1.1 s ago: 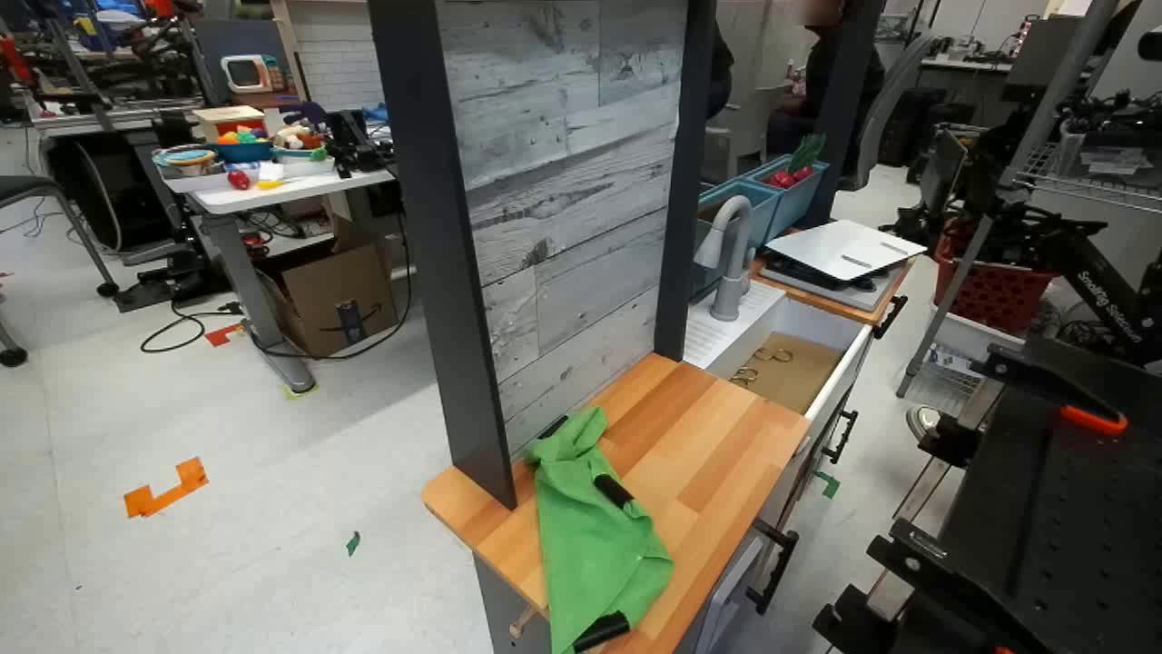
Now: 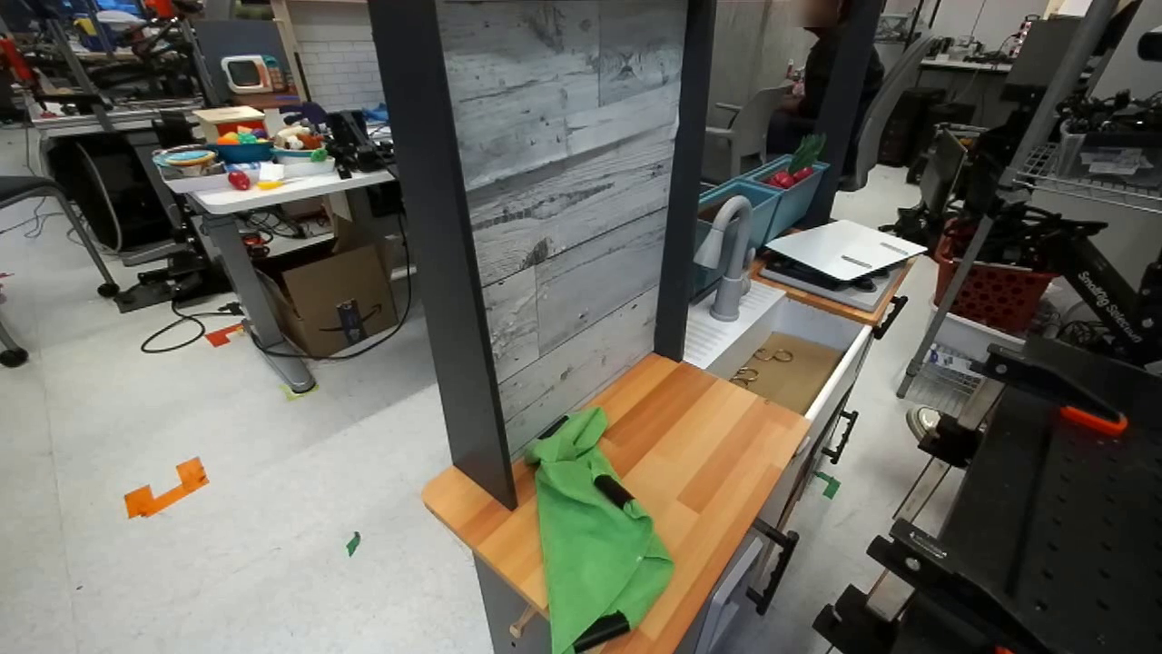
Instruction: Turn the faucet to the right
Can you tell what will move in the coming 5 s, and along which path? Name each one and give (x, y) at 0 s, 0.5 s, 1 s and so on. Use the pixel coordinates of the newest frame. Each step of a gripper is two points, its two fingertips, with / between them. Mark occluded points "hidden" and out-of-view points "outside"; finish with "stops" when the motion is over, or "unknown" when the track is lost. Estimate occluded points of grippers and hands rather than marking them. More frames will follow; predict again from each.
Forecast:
gripper: outside outside (1050, 40)/(925, 43) (1023, 101)/(915, 93) (1022, 99)/(915, 90) (982, 127)/(885, 119) (884, 159)/(805, 143) (832, 192)/(762, 170) (842, 190)/(775, 171) (830, 203)/(765, 187) (799, 207)/(737, 190)

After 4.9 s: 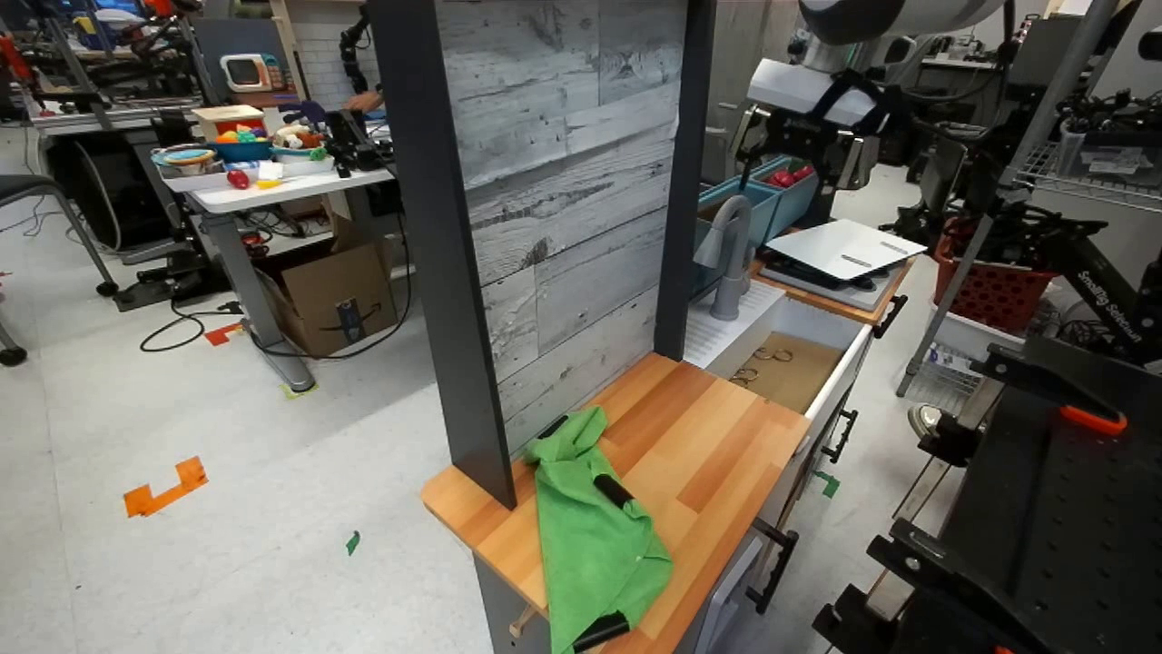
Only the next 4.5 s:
grey toy faucet: (728, 253) (728, 253) (728, 253) (730, 254) (734, 256) (741, 256) (749, 256) stops
gripper: (808, 207)/(745, 190) (781, 212)/(722, 193) (761, 227)/(715, 210) (742, 227)/(726, 220) (742, 226)/(729, 221) (760, 228)/(745, 225) (773, 227)/(760, 227) (780, 225)/(767, 227) (781, 225)/(769, 227) (809, 200)/(773, 207)

